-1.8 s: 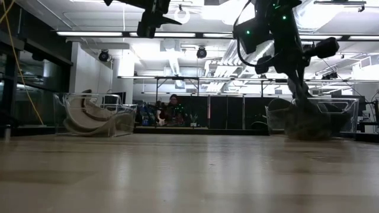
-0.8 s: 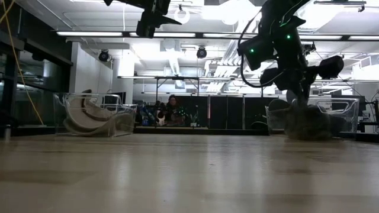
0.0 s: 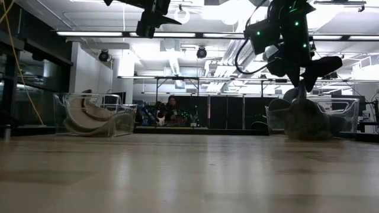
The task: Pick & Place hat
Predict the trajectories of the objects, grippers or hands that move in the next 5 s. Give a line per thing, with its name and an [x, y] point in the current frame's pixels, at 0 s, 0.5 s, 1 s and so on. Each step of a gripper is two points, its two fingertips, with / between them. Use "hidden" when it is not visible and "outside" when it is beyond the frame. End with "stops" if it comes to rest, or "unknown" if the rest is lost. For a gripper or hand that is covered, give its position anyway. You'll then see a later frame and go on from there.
robot's right gripper: [310, 91]/[298, 87] [311, 85]/[298, 79] [295, 69]/[298, 64] [290, 75]/[298, 75] [294, 92]/[309, 90] [296, 97]/[307, 96] [302, 100]/[303, 100] [304, 102]/[304, 102] [302, 116]/[302, 116] [297, 109]/[300, 108] [288, 97]/[301, 94]

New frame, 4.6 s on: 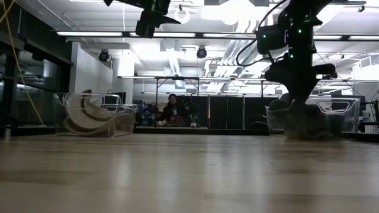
robot's right gripper: [296, 106]/[301, 105] [283, 91]/[296, 89] [271, 83]/[271, 83] [275, 98]/[275, 98] [275, 107]/[275, 107] [270, 98]/[270, 98] [286, 91]/[286, 91] [284, 98]/[284, 98] [283, 106]/[283, 106] [284, 117]/[284, 117] [285, 114]/[285, 114]

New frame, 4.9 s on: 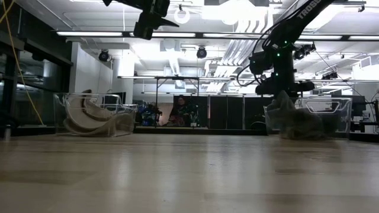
robot's left gripper: [178, 22]/outside [178, 23]/[186, 0] [179, 25]/[186, 2] [177, 27]/[184, 6] [161, 42]/[166, 21] [137, 50]/[140, 30] [125, 58]/[126, 38] [123, 55]/[123, 33] [120, 61]/[119, 39] stops
robot's right gripper: [286, 117]/[286, 117] [286, 99]/[286, 99] [279, 71]/[279, 71] [241, 32]/[241, 32] [248, 36]/[248, 36] [267, 32]/[267, 32] [268, 31]/[268, 31] [268, 22]/[268, 22] [272, 35]/[272, 35] [282, 32]/[282, 32] [293, 36]/[293, 36]

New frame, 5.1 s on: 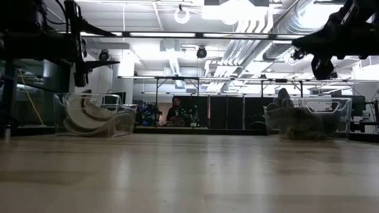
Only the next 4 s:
robot's left gripper: [119, 61]/[118, 39] [118, 72]/[119, 51] stops
robot's right gripper: [292, 40]/[292, 40] [292, 59]/[292, 59] [292, 68]/[292, 68] stops

